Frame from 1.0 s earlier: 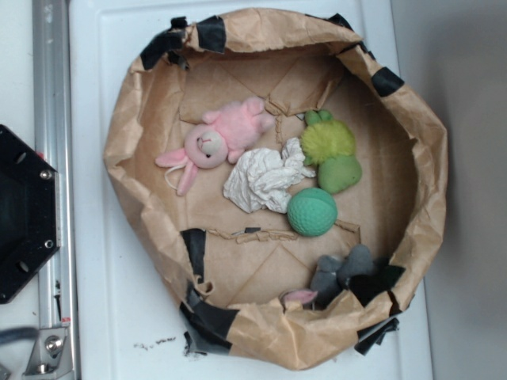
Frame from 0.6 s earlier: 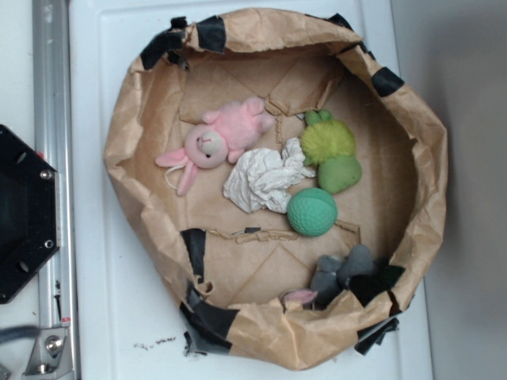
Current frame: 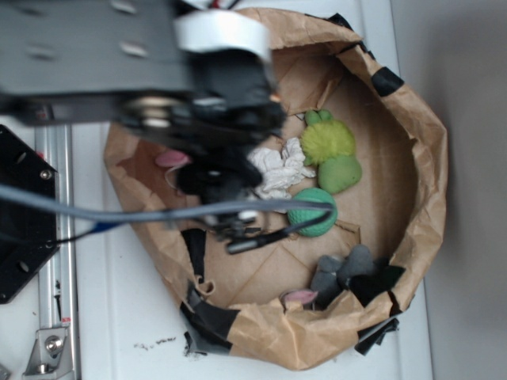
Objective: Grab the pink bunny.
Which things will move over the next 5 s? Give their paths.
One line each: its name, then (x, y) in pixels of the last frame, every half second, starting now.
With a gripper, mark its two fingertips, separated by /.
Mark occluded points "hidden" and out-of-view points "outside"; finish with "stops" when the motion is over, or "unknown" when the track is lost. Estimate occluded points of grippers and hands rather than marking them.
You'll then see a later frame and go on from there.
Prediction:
pink plush bunny: (220, 139) (220, 136) (217, 123) (226, 123) (228, 123) (228, 123) (228, 123) hidden hidden (227, 123) (224, 123)
robot's right gripper: (223, 124)/(239, 208) (232, 130)/(225, 199) (228, 94)/(216, 162) (253, 112)/(243, 169) (273, 114)/(271, 156) (326, 146)/(329, 177) (288, 139)/(287, 206) (255, 124)/(251, 200) (219, 113)/(213, 185) (202, 81)/(232, 146) (213, 76)/(245, 138)

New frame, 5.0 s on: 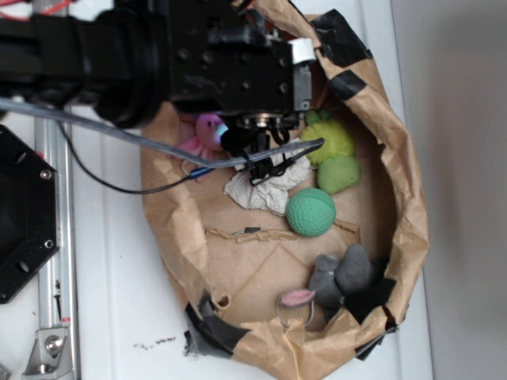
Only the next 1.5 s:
pink plush bunny: (224, 123) (226, 123) (227, 123) (215, 107)
robot's right gripper: (213, 76)/(245, 138) (218, 76)/(250, 137) (235, 82)/(259, 138) (228, 77)/(246, 122)

